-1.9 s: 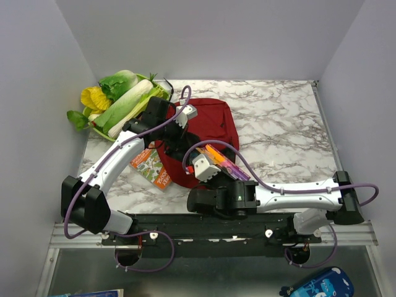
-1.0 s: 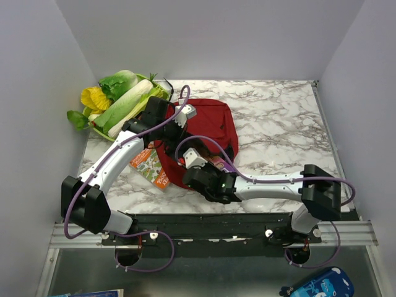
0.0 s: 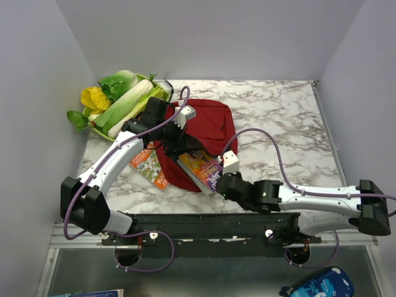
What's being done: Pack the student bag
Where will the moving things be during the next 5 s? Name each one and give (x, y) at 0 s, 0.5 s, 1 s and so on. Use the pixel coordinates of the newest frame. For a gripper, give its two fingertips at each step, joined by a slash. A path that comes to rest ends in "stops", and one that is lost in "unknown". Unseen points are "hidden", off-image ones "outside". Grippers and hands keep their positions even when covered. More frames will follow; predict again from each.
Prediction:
purple and orange Roald Dahl book: (201, 171) (201, 171) (202, 158) (200, 155) (198, 157) (198, 158) (197, 157) (201, 158) (209, 164) stops
robot's right gripper: (222, 183)/(222, 183) (222, 193)/(222, 193) (205, 171)/(205, 171) (198, 166)/(208, 164) (156, 199)/(170, 184) (147, 181)/(159, 166) (146, 180)/(156, 167) (155, 183)/(162, 174) (190, 205)/(190, 205) (156, 188)/(163, 175) (151, 189)/(155, 174)

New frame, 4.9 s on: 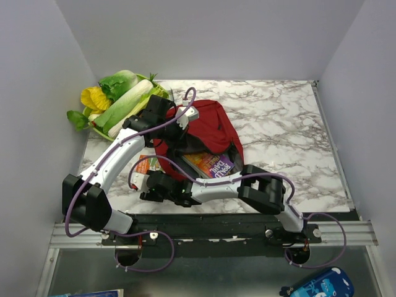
orange and green Treehouse book: (157, 171) (157, 169) (158, 168) (158, 167) (160, 168) (168, 173) (180, 182) (197, 193) (212, 187) (214, 173) (210, 167)
robot's right gripper: (151, 191)/(155, 176) (151, 183)/(154, 168) (147, 178)/(149, 168) (147, 171)/(148, 164) (147, 179)/(152, 161) (152, 171)/(152, 171) (178, 203)/(178, 202) (196, 191)/(196, 191) (220, 176)/(220, 175) (203, 170)/(203, 170) (187, 165)/(200, 149)

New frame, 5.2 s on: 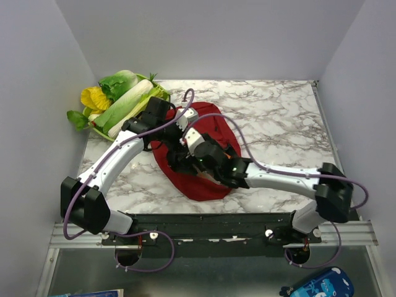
red backpack: (196, 152) (197, 152) (198, 152) (195, 152) (196, 159) (212, 160) (235, 160) (230, 159) (222, 155) (223, 157) (226, 160)
orange and green Treehouse book: (209, 166) (203, 166) (203, 169) (200, 167) (205, 168) (221, 173) (226, 169) (223, 164) (215, 160) (215, 161) (218, 163)
pink pencil case: hidden hidden hidden hidden hidden hidden (178, 137) (179, 133) (179, 129) (178, 132) (176, 135)
robot's left gripper: (187, 148)/(187, 148) (193, 151)/(193, 151) (198, 158)/(198, 158) (200, 155)/(200, 155) (207, 156)/(207, 156) (233, 154)/(233, 154) (237, 152)/(237, 152) (234, 134)/(234, 135) (225, 133)/(225, 133) (237, 133)/(237, 134) (237, 138)/(237, 141)
robot's right gripper: (188, 160)/(203, 146) (224, 175)/(224, 175) (223, 180)/(223, 180) (208, 166)/(208, 165) (209, 171)/(218, 167) (182, 200)/(188, 192) (187, 151)/(193, 148) (176, 156)/(188, 146) (161, 153)/(176, 140) (172, 165)/(188, 152) (181, 187)/(196, 169)

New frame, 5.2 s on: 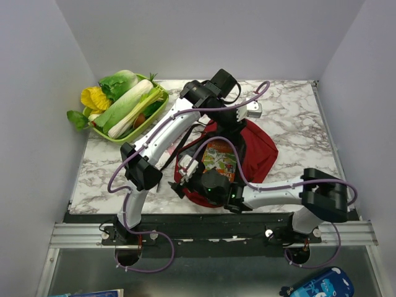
orange and green Treehouse book: (219, 163) (218, 162) (218, 166) (218, 168) (218, 168) (218, 168) (221, 170) (223, 174) stops
pink pencil case: (175, 137) (175, 137) (175, 137) (175, 137) hidden hidden (170, 148) (168, 151) stops
robot's right gripper: (168, 182)/(182, 163) (145, 178)/(157, 159) (159, 162)/(176, 152) (168, 156)/(183, 149) (166, 155)/(180, 148) (166, 155)/(173, 150) (174, 161)/(174, 161) (171, 187)/(181, 177) (164, 173)/(176, 163) (165, 181)/(177, 172) (163, 180)/(169, 175)

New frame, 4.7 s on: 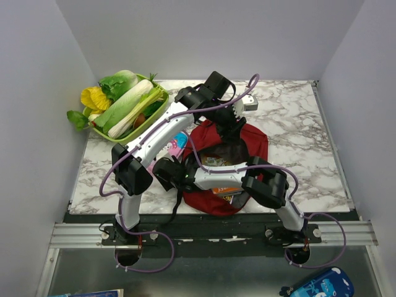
pink pencil case: (167, 152) (166, 153) (166, 165) (189, 168) (200, 172) (203, 173) (207, 174) (208, 173) (214, 171) (230, 164) (226, 166)
robot's left gripper: (237, 134)/(240, 144) (235, 135)/(239, 145) (227, 127)/(231, 136) (221, 121)/(227, 129) (223, 120)/(228, 128) (230, 124)/(233, 132) (213, 145)/(217, 165) (212, 138)/(218, 158) (223, 138)/(223, 138) (226, 141)/(226, 141) (226, 162)/(226, 162)
robot's right gripper: (164, 181)/(175, 173) (165, 178)/(167, 177) (173, 179)/(173, 179) (199, 167)/(199, 167) (221, 170)/(221, 170) (223, 181)/(223, 181) (231, 184)/(231, 184) (231, 184)/(231, 184) (238, 182)/(238, 182) (250, 176)/(250, 176) (244, 183)/(249, 184)

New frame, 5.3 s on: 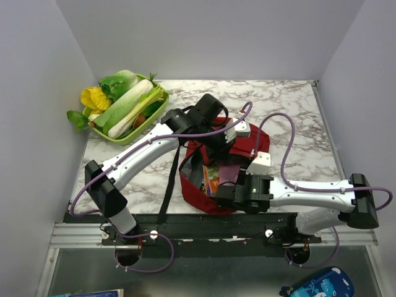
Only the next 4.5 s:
red backpack: (223, 164) (223, 164) (223, 164) (223, 164) (220, 160) (209, 153) stops
orange and green Treehouse book: (220, 172) (220, 172) (220, 172) (220, 172) (218, 169) (211, 161) hidden hidden hidden (213, 161)
pink pencil case: (230, 167) (230, 167) (231, 170) (232, 172) (230, 169) hidden hidden (226, 153) hidden (230, 152)
robot's left gripper: (229, 160)/(229, 161) (230, 158)/(230, 159) (229, 157)/(229, 159) (225, 165)/(225, 166) (216, 173)/(216, 173) (199, 170)/(199, 170) (199, 175)/(200, 175) (194, 182)/(194, 182) (195, 178)/(195, 178) (199, 171)/(199, 171)
robot's right gripper: (241, 180)/(252, 183) (224, 185)/(232, 185) (226, 192)/(227, 192) (228, 207)/(228, 207) (228, 196)/(228, 196) (230, 177)/(231, 177) (236, 176)/(249, 182) (241, 172)/(253, 179) (242, 177)/(243, 177) (249, 162)/(249, 162)

